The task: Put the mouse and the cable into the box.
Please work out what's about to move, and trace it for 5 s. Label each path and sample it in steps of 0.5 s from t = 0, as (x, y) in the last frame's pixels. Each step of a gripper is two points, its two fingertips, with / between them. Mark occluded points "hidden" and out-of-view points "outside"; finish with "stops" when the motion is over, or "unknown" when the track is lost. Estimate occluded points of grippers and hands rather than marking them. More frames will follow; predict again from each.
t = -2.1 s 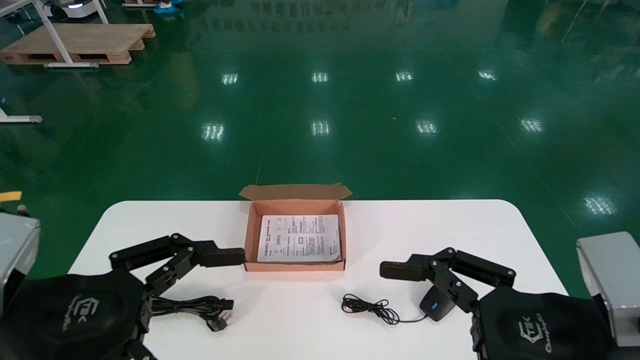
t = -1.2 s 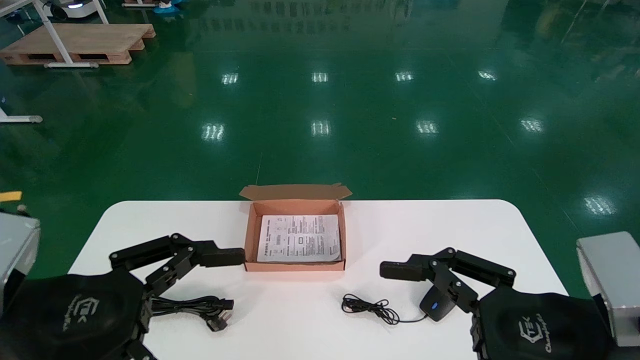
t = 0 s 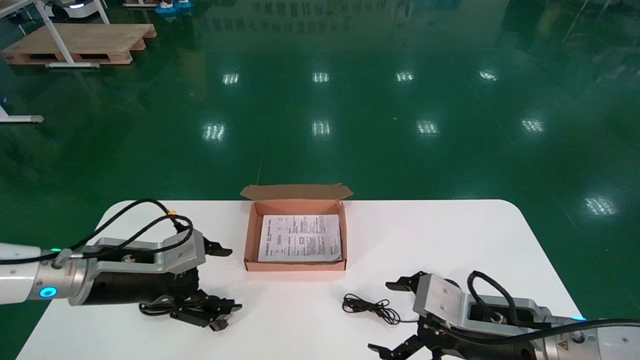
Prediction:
black power cable: (191, 309) (191, 309) (191, 309) (191, 309) (191, 309) (191, 309) (191, 309) (191, 309) (191, 309) (192, 307) (216, 262)
black wired mouse: (440, 300) (440, 300) (440, 300) (440, 300) (440, 300) (440, 300) (440, 300) (440, 300) (440, 300) (440, 300) (420, 253)
robot's left gripper: (233, 308)/(229, 264) (202, 333)/(205, 291) (187, 336)/(193, 295) (183, 330)/(191, 290) (182, 327)/(190, 288) (182, 327)/(191, 288) (182, 327)/(190, 288) (183, 326)/(191, 288) (185, 323)/(191, 292) (188, 315)/(191, 300) (189, 301)/(190, 295)
robot's right gripper: (376, 343)/(388, 294) (369, 345)/(382, 297) (369, 349)/(381, 301) (372, 346)/(384, 298) (371, 343)/(382, 299) (360, 332)/(372, 294) (360, 323)/(374, 288) (361, 321)/(374, 287) (361, 318)/(371, 291) (362, 310)/(367, 298) (364, 298)/(366, 293)

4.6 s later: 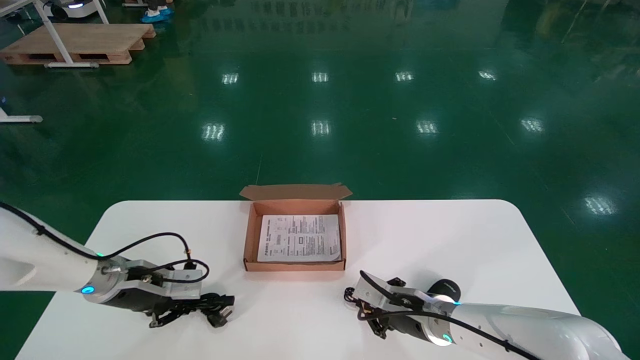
black power cable: (192, 306) (222, 251) (251, 195) (289, 202) (301, 227) (302, 235) (300, 238) (303, 244) stops
black wired mouse: (440, 300) (415, 241) (390, 182) (413, 173) (473, 152) (471, 160) (452, 181) (414, 156) (416, 174) (320, 209) (276, 247)
robot's left gripper: (189, 314)/(191, 301) (190, 288)/(191, 283) (250, 211)/(250, 206) (293, 206)/(293, 201) (294, 221)/(294, 216) (296, 231)/(297, 226) (299, 231)/(300, 226) (283, 221)/(286, 209) (186, 154)/(181, 129) (168, 150)/(158, 115) (167, 152)/(157, 115)
robot's right gripper: (362, 309)/(366, 299) (366, 284)/(368, 279) (413, 144)/(416, 140) (435, 97)/(440, 93) (433, 100)/(438, 96) (433, 100)/(438, 96) (433, 101)/(438, 97) (432, 101)/(436, 97) (399, 114)/(402, 109) (306, 156)/(308, 151) (258, 197)/(259, 192)

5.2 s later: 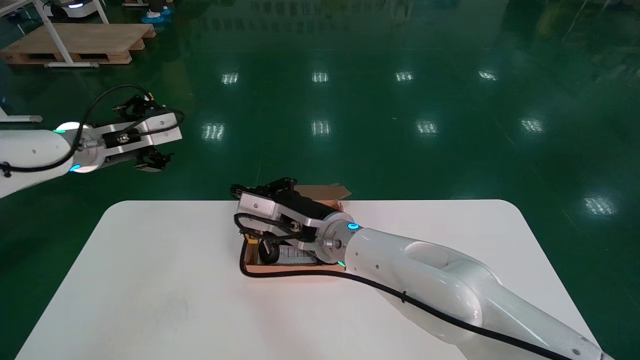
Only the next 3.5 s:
black wired mouse: (269, 248) (280, 254) (285, 255) stops
robot's left gripper: (167, 152)/(156, 115) (166, 153)/(155, 116) (166, 154)/(156, 117) (173, 167)/(162, 131) (209, 216)/(193, 182) (242, 249)/(225, 213) (256, 283)/(244, 234) (232, 358)/(234, 268)
robot's right gripper: (261, 200)/(263, 195) (272, 205)/(275, 199) (280, 216)/(285, 203) (305, 257)/(320, 232) (318, 286)/(339, 251) (338, 309)/(356, 259) outside/(386, 279) outside/(392, 284)

